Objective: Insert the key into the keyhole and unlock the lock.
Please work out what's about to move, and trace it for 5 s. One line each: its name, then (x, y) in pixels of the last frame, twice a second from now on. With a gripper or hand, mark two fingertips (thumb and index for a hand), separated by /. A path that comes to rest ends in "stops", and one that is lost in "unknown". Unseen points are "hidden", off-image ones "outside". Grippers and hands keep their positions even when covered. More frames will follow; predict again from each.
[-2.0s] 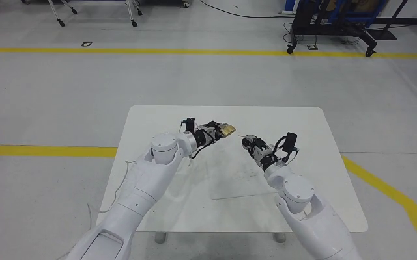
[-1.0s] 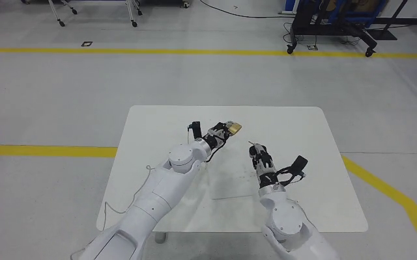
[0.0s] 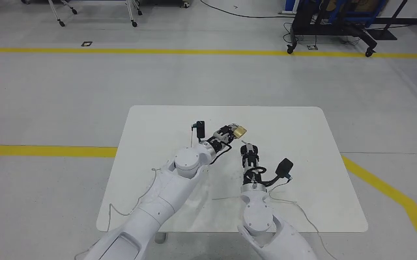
robot's right gripper: (249, 143)/(249, 143) (249, 140)/(249, 140) (251, 141)/(251, 141) (250, 140)/(250, 140) (251, 140)/(251, 141) (251, 140)/(251, 140) (248, 140)/(248, 141) (247, 140)/(247, 141) (250, 135)/(249, 151) (249, 137)/(248, 149) (242, 137)/(244, 149)

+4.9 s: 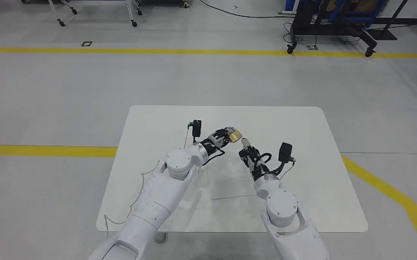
robot's left gripper: (234, 128)/(234, 128) (234, 129)/(234, 128) (237, 131)/(237, 131) (237, 131)/(237, 131) (235, 130)/(235, 130) (236, 131)/(236, 131) (236, 132)/(237, 131) (238, 133)/(238, 133) stops

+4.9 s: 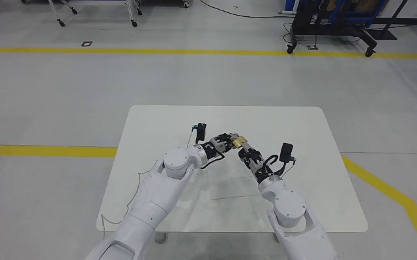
brass padlock: (238, 140) (236, 138) (236, 140) (235, 139) (229, 135) (229, 136) (231, 137) (231, 138) (232, 139) (231, 140) (227, 142)
small silver key: (243, 146) (242, 144) (242, 146) (241, 145) (234, 141) (235, 143) (236, 144) (237, 145) (237, 146) (235, 148) (227, 152)
robot's left gripper: (239, 135)/(239, 134) (237, 133)/(237, 133) (236, 134)/(236, 133) (238, 136)/(238, 136) (228, 127)/(228, 127) (230, 128)/(230, 128) (231, 130)/(231, 129) (233, 130)/(232, 130) (233, 131)/(233, 131) (233, 132)/(233, 132) (229, 132)/(229, 132)
robot's right gripper: (243, 141)/(244, 149) (244, 142)/(244, 149) (244, 146)/(244, 147) (244, 143)/(244, 147) (246, 136)/(245, 160) (241, 144)/(238, 165) (236, 139)/(233, 152) (236, 141)/(234, 146) (236, 144)/(236, 144) (236, 146)/(236, 146) (238, 147)/(238, 147)

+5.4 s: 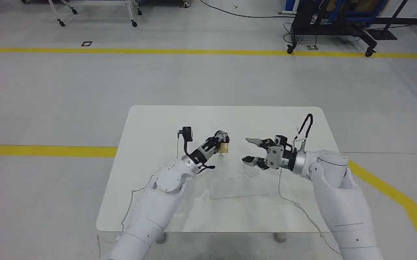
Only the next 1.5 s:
brass padlock: (223, 144) (234, 160) (237, 164) (236, 166)
small silver key: (221, 155) (235, 164) (240, 158) (238, 158)
robot's left gripper: (227, 131)/(227, 131) (234, 154)/(234, 154) (226, 160)/(244, 151) (192, 141)/(214, 127)
robot's right gripper: (248, 136)/(243, 160) (276, 132)/(262, 167) (276, 132)/(262, 167) (310, 118)/(276, 146)

